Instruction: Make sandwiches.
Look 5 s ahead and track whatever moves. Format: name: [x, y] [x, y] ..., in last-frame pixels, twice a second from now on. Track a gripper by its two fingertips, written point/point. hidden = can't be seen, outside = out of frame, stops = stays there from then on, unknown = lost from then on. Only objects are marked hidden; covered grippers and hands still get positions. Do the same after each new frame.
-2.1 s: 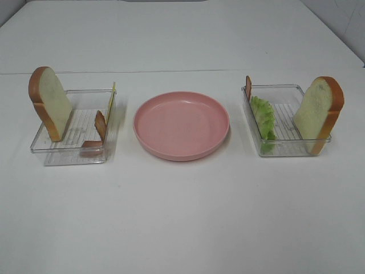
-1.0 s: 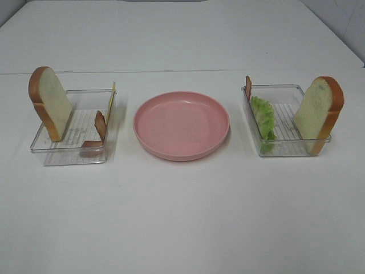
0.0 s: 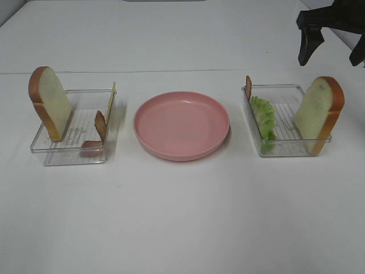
bread slice: [318, 115] [318, 115] [318, 115] [318, 115] [319, 115] [318, 109] [305, 74] [280, 18] [243, 47] [205, 83] [175, 111]
right gripper: [302, 65]/[354, 66] [313, 81]/[363, 86] [303, 89]/[354, 97] [306, 101]/[347, 105] [315, 106]/[340, 102] [317, 100]/[337, 95] outside outside outside outside [177, 100]/[196, 102]

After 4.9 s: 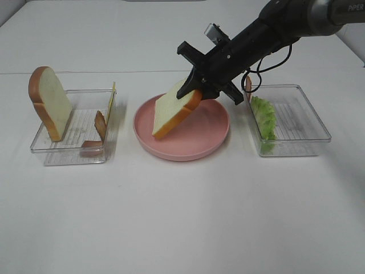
bread slice: [177, 108] [173, 117] [180, 120] [182, 125] [183, 127] stops
green lettuce leaf: [264, 122] [264, 122] [264, 122] [264, 122] [264, 122] [264, 122] [264, 122] [264, 122] [265, 123] [265, 121] [263, 98]
right gripper: [178, 98]/[197, 100] [174, 105]/[194, 108] [176, 102]/[210, 115] [186, 79]/[222, 91] [211, 60]/[252, 68] [242, 77]/[285, 78] [251, 107]/[293, 106] [243, 119]/[283, 118] [249, 120]/[275, 117] [255, 119]/[271, 113] [257, 91]/[268, 85]

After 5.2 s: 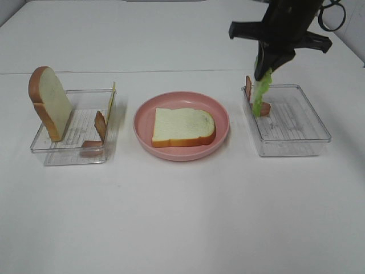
green lettuce leaf: [262, 89] [224, 97] [187, 105] [165, 113] [175, 120] [178, 123] stops
right gripper: [257, 80]/[267, 74] [222, 89]/[231, 85] [187, 98]/[195, 95] [169, 107]/[177, 105] [177, 112]/[195, 112] [176, 104]/[213, 110] [192, 84]/[237, 86] [217, 71]/[261, 71] [232, 77]/[274, 80] [228, 85]/[265, 89] [232, 91]/[260, 94]

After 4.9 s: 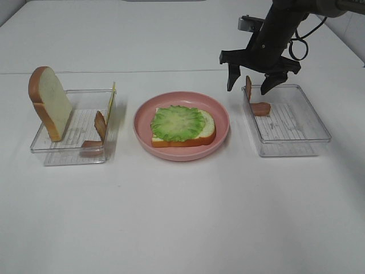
bacon strip: [255, 100] [255, 100] [257, 97] [225, 86] [172, 71] [164, 80] [172, 96] [181, 113] [183, 117] stops
right gripper: [229, 91]/[263, 94] [240, 91]/[253, 92] [247, 89]/[253, 88] [220, 75]/[225, 74] [170, 55]/[176, 54] [163, 62]/[171, 60] [170, 78]/[181, 76] [178, 94]/[192, 92] [213, 84]/[242, 81] [254, 67]/[302, 64] [308, 99]/[347, 99]

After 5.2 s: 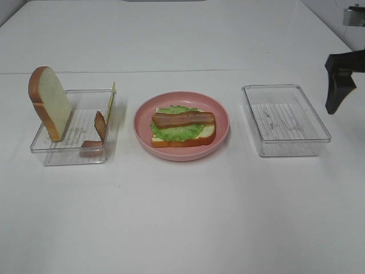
left gripper: outside outside outside outside outside outside outside [44, 115]/[103, 121] [73, 129]/[126, 135] [84, 130]/[122, 135] [94, 131]/[113, 133]

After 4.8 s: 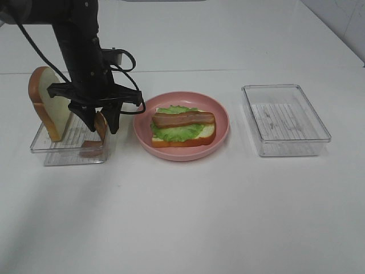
darker bacon strip: [97, 136] [97, 136] [100, 123] [121, 83] [170, 76] [197, 93] [195, 105] [193, 114] [189, 114] [186, 115] [184, 118]
left gripper: [93, 131]/[113, 134] [96, 130]/[111, 132] [100, 116]/[106, 117] [119, 72]/[123, 71] [169, 65]/[173, 64] [194, 83]/[197, 83] [186, 95]/[189, 94] [178, 104]/[181, 104] [172, 104]/[177, 105] [161, 98]/[180, 101] [141, 67]/[190, 75]

